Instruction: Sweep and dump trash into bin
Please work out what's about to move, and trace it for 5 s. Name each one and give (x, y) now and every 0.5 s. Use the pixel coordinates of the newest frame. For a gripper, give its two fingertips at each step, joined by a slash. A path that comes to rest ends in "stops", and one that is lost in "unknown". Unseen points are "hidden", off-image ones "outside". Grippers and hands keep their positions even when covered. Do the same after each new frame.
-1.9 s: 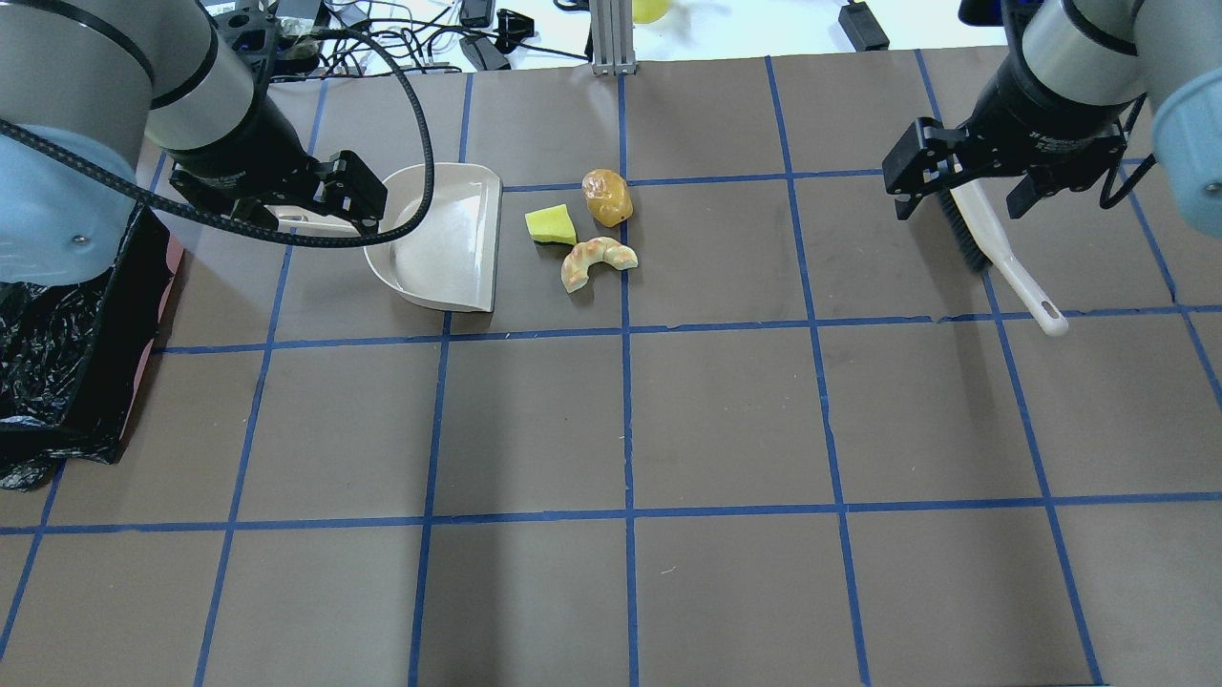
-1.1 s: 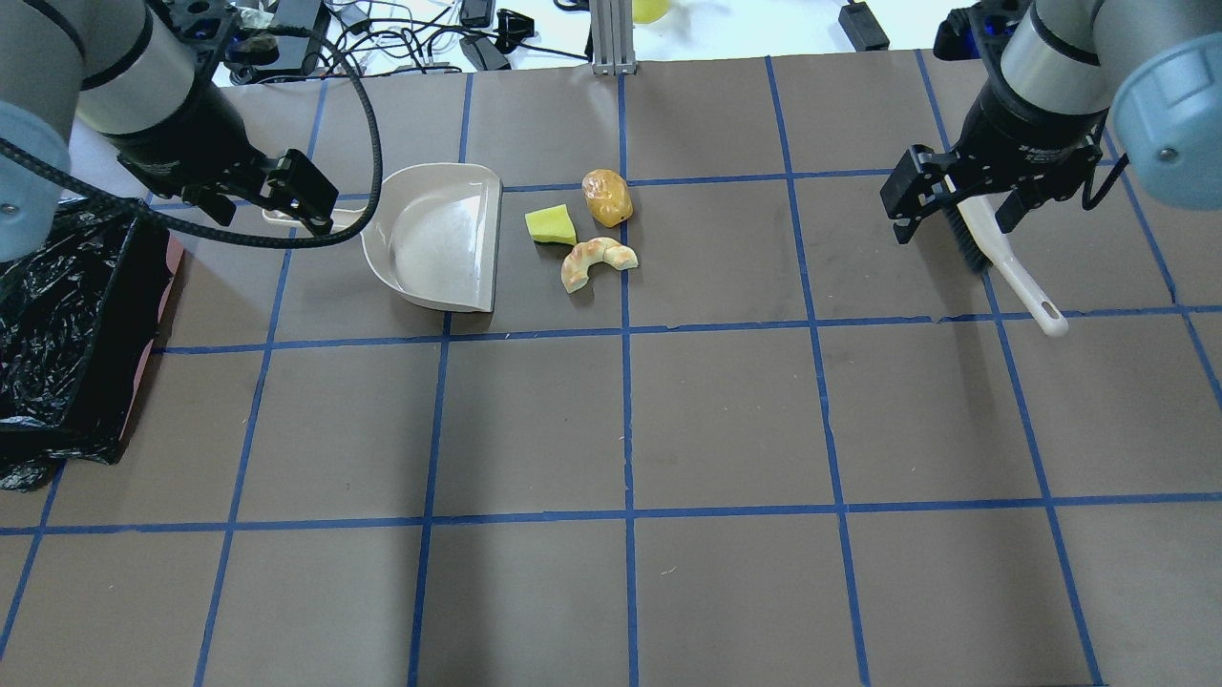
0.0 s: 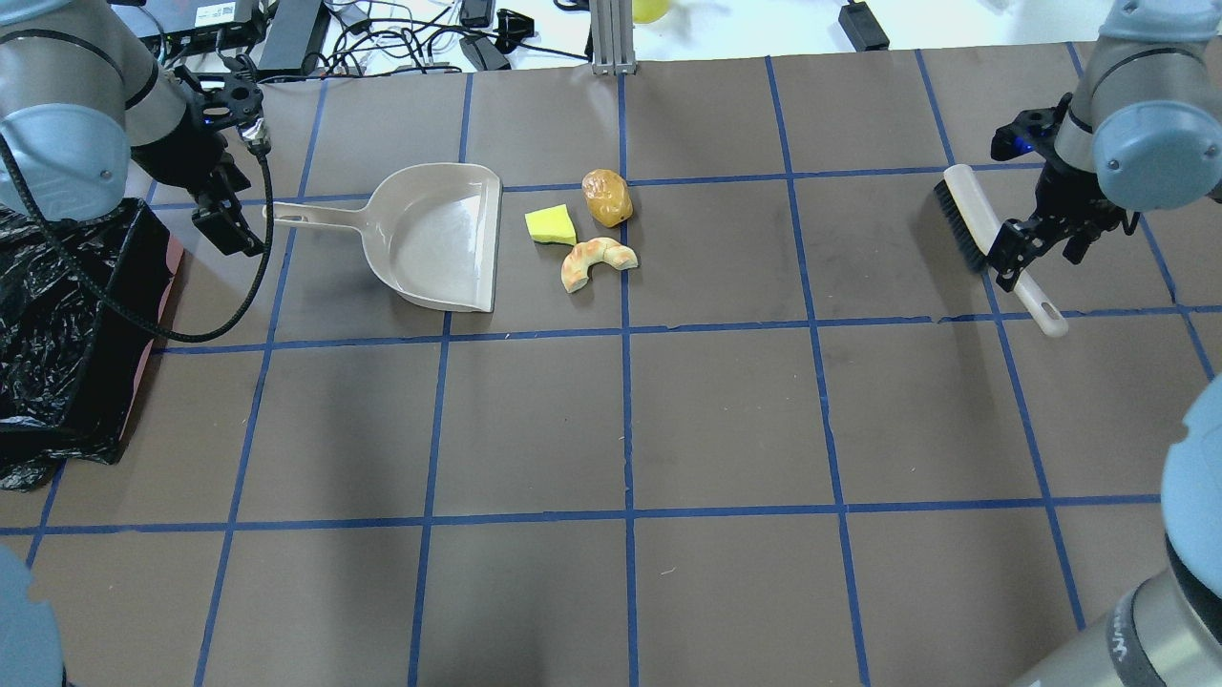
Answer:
white hand brush with black bristles: (991, 240) (991, 240) (991, 240) (984, 240) (980, 217) (865, 191) (779, 204) (709, 237) (664, 257) (643, 262) (616, 266)
robot's left gripper: (245, 195)/(260, 254) (269, 186)/(265, 245) (286, 193)/(280, 249) (303, 185)/(295, 240) (313, 189)/(304, 243) (318, 202)/(310, 253) (323, 218)/(318, 247) (328, 225)/(324, 243) stops
robot's right gripper: (1005, 286)/(1067, 262) (996, 320)/(1054, 298) (1005, 323)/(1050, 306) (1028, 318)/(1047, 311) (1016, 283)/(1039, 277) (880, 268)/(905, 262) (788, 283)/(811, 279) (711, 319)/(733, 315) (680, 339)/(700, 336) (656, 348)/(677, 345) (632, 348)/(652, 346)

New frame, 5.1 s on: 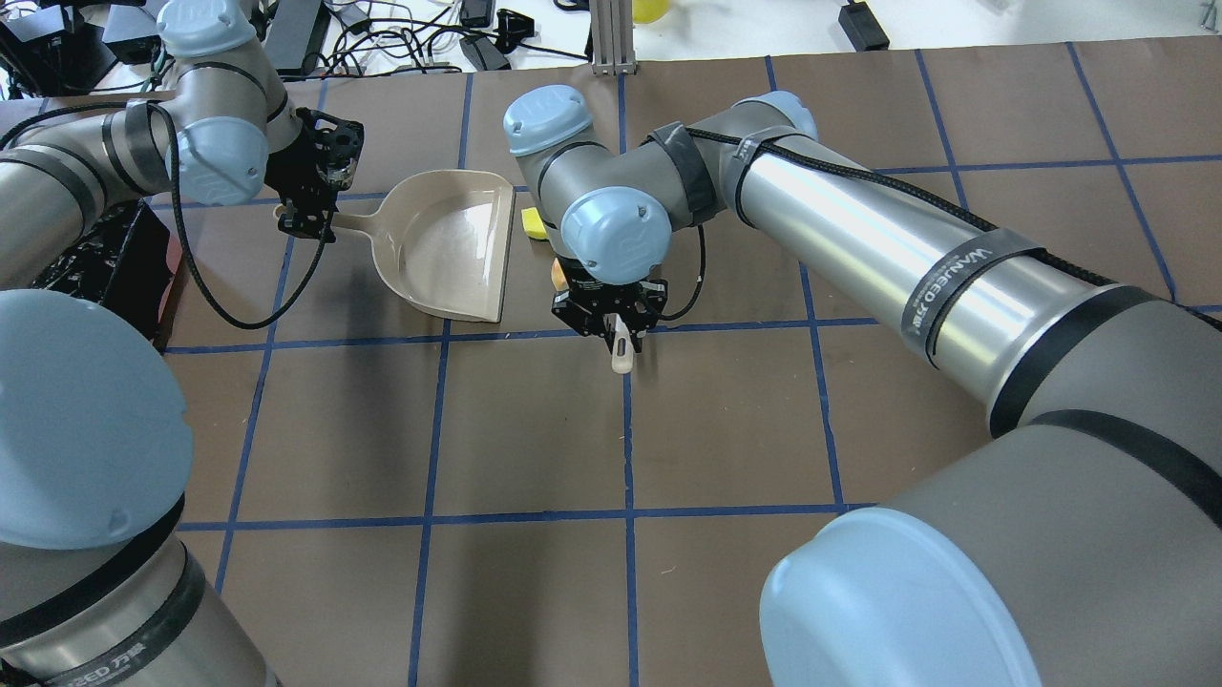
white hand brush with black bristles: (607, 267) (568, 272) (536, 282) (484, 299) (456, 308) (526, 264) (616, 210) (658, 185) (642, 187) (602, 209) (570, 224)
yellow sponge piece: (544, 223) hidden hidden hidden hidden hidden (514, 208) (514, 208) (513, 208) (505, 209) (492, 213)
orange-brown oval bun: hidden hidden hidden hidden hidden hidden (580, 191) (580, 191) (578, 192) (561, 202) (532, 219)
curved croissant: (582, 261) hidden hidden hidden hidden hidden (437, 267) stops
robot's right gripper: (619, 350)/(640, 348) (577, 357)/(597, 356) (533, 371)/(553, 370) (483, 387)/(504, 387) (446, 393)/(466, 395) (479, 372)/(500, 374) (641, 300)/(664, 295) (710, 260)/(729, 250) (692, 258)/(709, 247) (652, 282)/(670, 272) (613, 302)/(631, 294)

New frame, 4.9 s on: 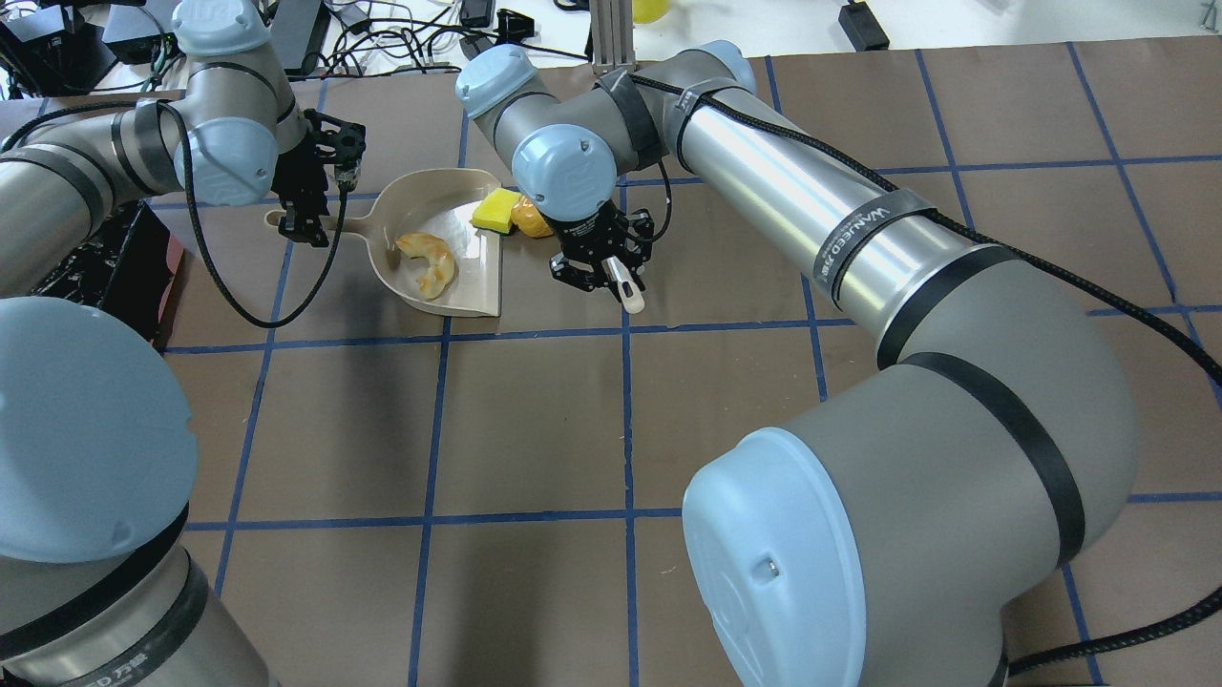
beige dustpan: (426, 239) (426, 239) (426, 239) (426, 239) (426, 237) (426, 235) (416, 228) (336, 203) (179, 214) (50, 246) (0, 271)
white hand brush with black bristles: (578, 221) (547, 232) (517, 243) (476, 255) (561, 235) (698, 209) (839, 220) (978, 225) (1001, 224) (984, 227) (978, 232)
yellow sponge piece: (496, 212) (480, 216) (458, 219) (424, 215) (421, 211) (423, 207) (414, 200) (334, 177) (187, 184) (60, 210) (0, 233)
orange-brown oval bun: (538, 216) (515, 228) hidden hidden hidden (460, 231) (450, 223) (370, 197) (215, 210) (74, 245) (0, 271)
curved croissant: (430, 263) (430, 263) (430, 263) (424, 262) (422, 261) (422, 260) (412, 253) (332, 232) (173, 248) (67, 269) hidden
robot's left gripper: (326, 229)/(323, 247) (327, 230)/(324, 249) (328, 231)/(325, 249) (329, 232)/(325, 250) (330, 232)/(327, 250) (329, 230)/(326, 248) (312, 224)/(309, 243) (242, 207)/(239, 227) (61, 209)/(51, 231) outside outside
robot's right gripper: (624, 297)/(642, 288) (577, 315)/(595, 309) (533, 329)/(552, 325) (475, 340)/(495, 339) (515, 321)/(536, 319) (659, 288)/(681, 287) (884, 295)/(907, 295) (1030, 300)/(1053, 298) (1024, 297)/(1047, 296) (1004, 299)/(1026, 297) (1003, 308)/(1025, 306)

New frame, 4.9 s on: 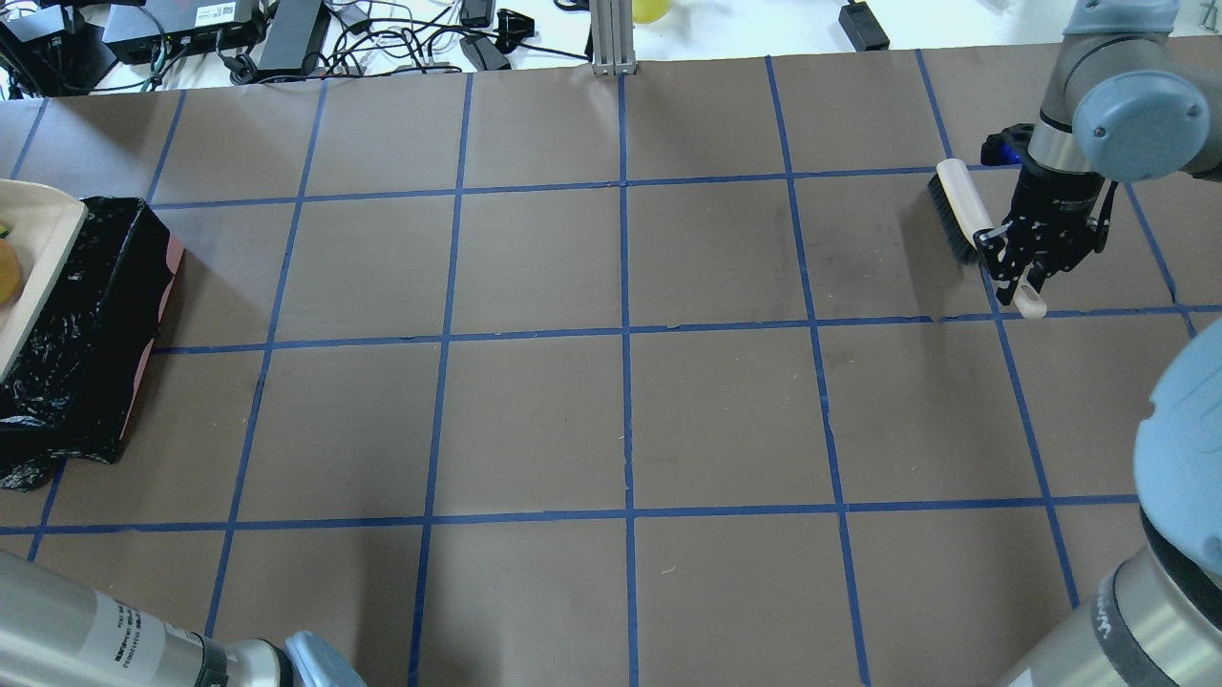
beige dustpan: (0, 271) (0, 273) (0, 275) (0, 277) (0, 281) (0, 288) (0, 294) stops
white hand brush with black bristles: (978, 231) (979, 234) (981, 237) (983, 240) (985, 242) (987, 245) (987, 248) stops
yellow sponge piece: (0, 233) hidden hidden hidden hidden (13, 267) (22, 276) (17, 283) (11, 290) stops
orange-brown oval bun: (0, 271) (0, 272) (0, 272) (0, 273) (23, 287) (57, 309) (76, 326) (78, 335) (81, 344) stops
curved croissant: hidden hidden hidden hidden hidden (0, 324) (0, 336) (0, 345) (0, 353) (29, 375) (42, 382)
robot's right gripper: (1003, 303)/(1025, 301) (1008, 311)/(1030, 309) (1008, 312)/(1031, 310) (1003, 318)/(1025, 316) (1004, 321)/(1027, 319) (1008, 323)/(1031, 321) (1009, 325)/(1033, 322) (1002, 324)/(1049, 319) (1008, 303)/(1069, 294) (1044, 249)/(1125, 238) (949, 214)/(1055, 206)

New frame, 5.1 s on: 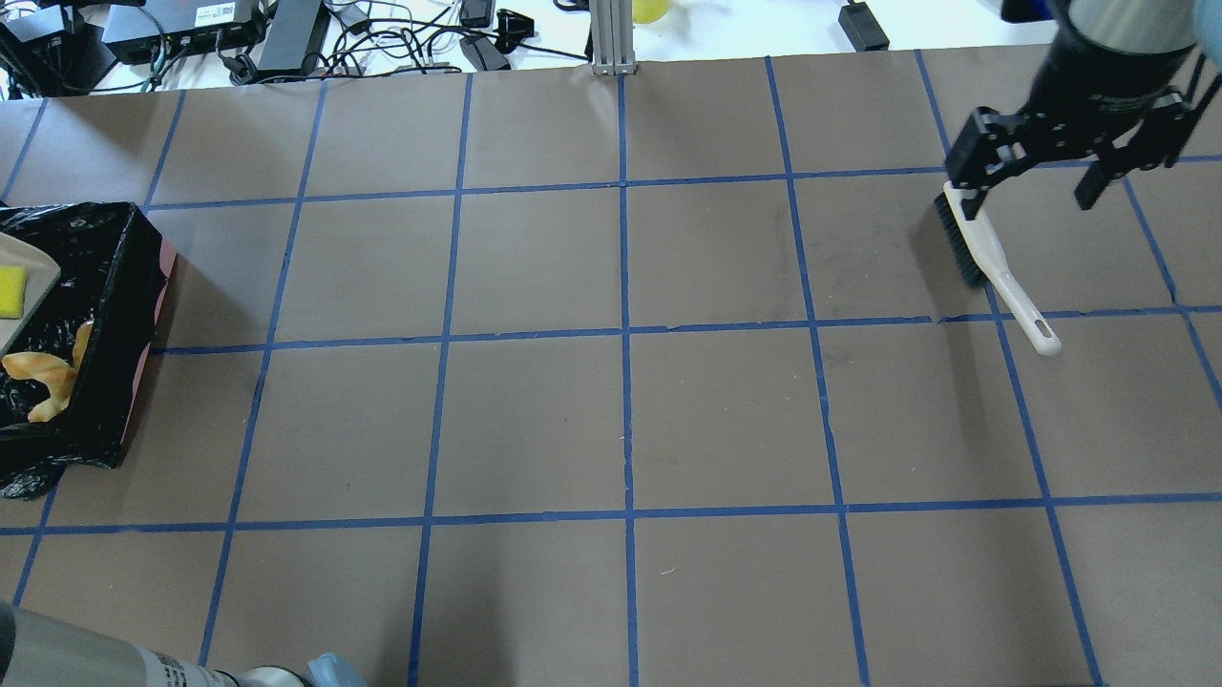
beige dustpan: (0, 300) (0, 293) (0, 286) (0, 290) (0, 286) (0, 282) (26, 261) (52, 240) (78, 219) (178, 201) (311, 177)
yellow sponge piece: (4, 290) hidden hidden hidden (3, 312) (32, 340) stops
robot's left gripper: outside outside outside outside outside outside outside outside outside (85, 154)/(75, 177) (205, 165)/(201, 187)
robot's right gripper: (895, 213)/(1000, 210) (839, 209)/(947, 212) stops

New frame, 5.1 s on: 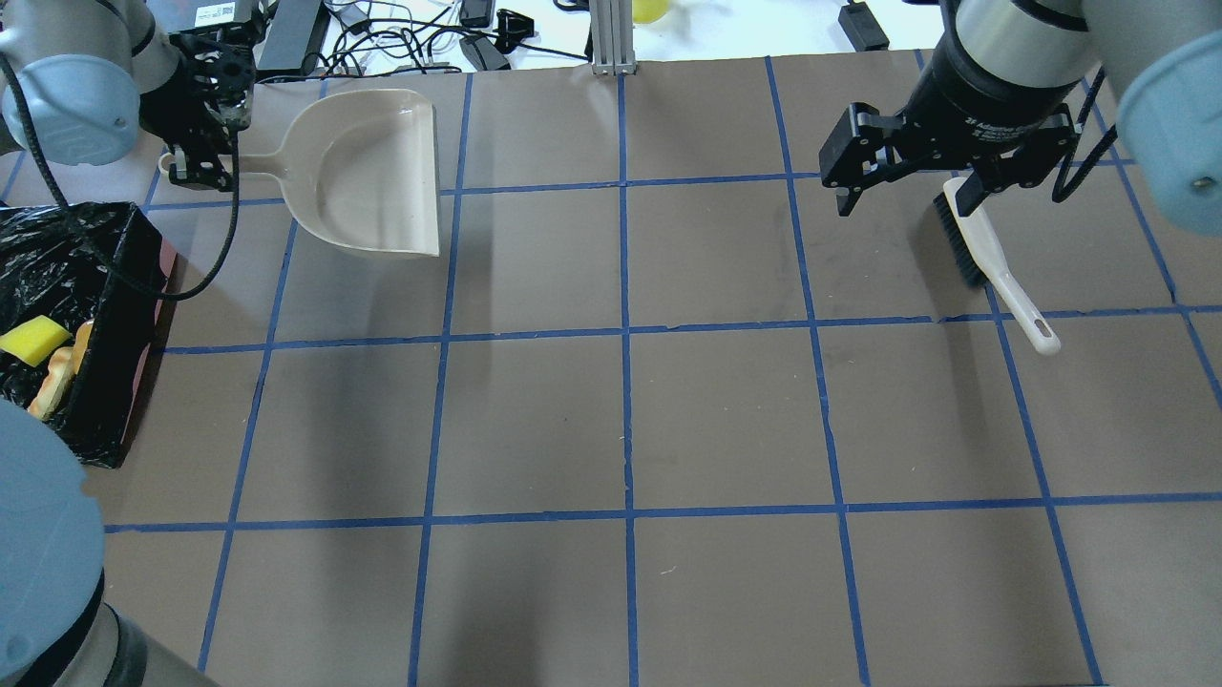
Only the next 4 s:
beige dustpan: (351, 170) (392, 198) (420, 226) (424, 240) (426, 241) (430, 244) stops
robot's left gripper: (232, 170)/(230, 192) (284, 203)/(283, 223) (320, 212)/(315, 230) (326, 220)/(320, 237) (328, 221)/(322, 238) (333, 220)/(326, 241) (339, 186)/(331, 223) (329, 138)/(337, 177) (284, 124)/(333, 162)

